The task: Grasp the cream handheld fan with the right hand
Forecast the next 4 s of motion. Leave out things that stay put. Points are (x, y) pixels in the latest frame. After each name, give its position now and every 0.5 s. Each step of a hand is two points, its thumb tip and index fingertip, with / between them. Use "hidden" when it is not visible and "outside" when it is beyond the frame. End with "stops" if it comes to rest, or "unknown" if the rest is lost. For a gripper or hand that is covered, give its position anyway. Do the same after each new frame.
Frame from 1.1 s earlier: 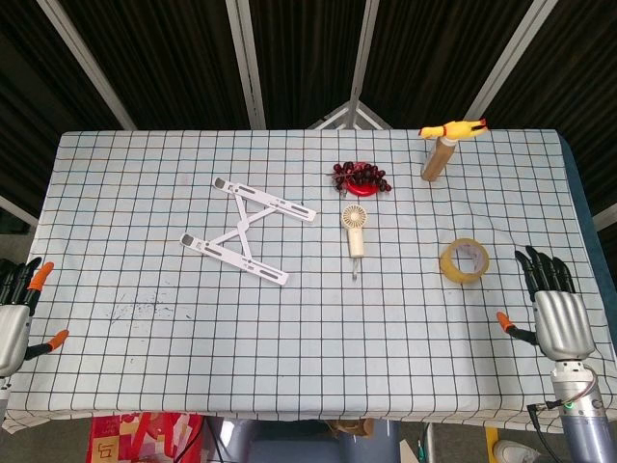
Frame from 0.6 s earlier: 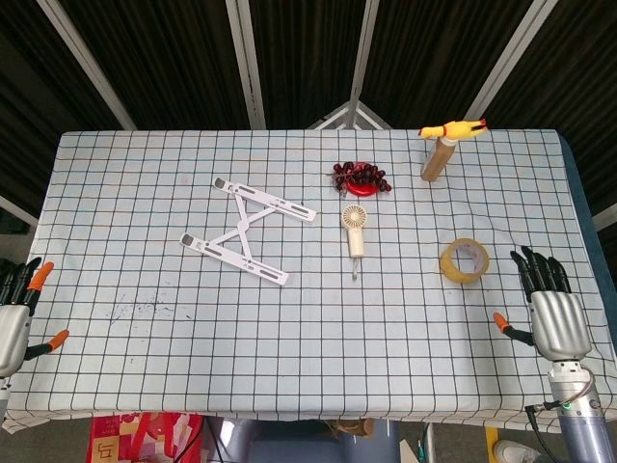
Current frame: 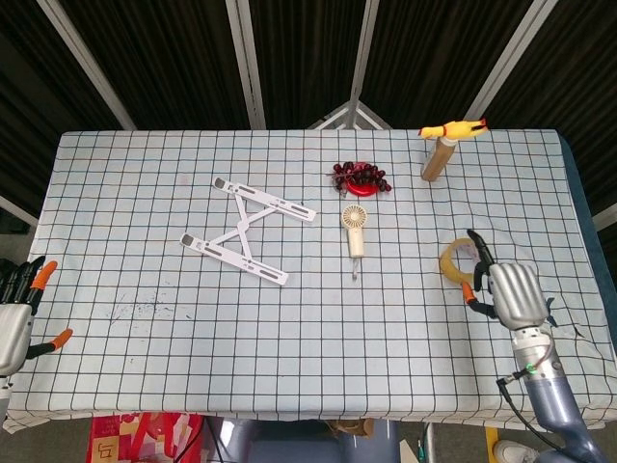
right robot hand: (465, 285)/(469, 231) (393, 269)/(382, 232) (373, 268)/(363, 233) (365, 265)/(357, 233) (364, 263)/(357, 231) (363, 264)/(356, 231) (362, 266)/(355, 232) (363, 266)/(356, 232) (373, 238)/(364, 202)

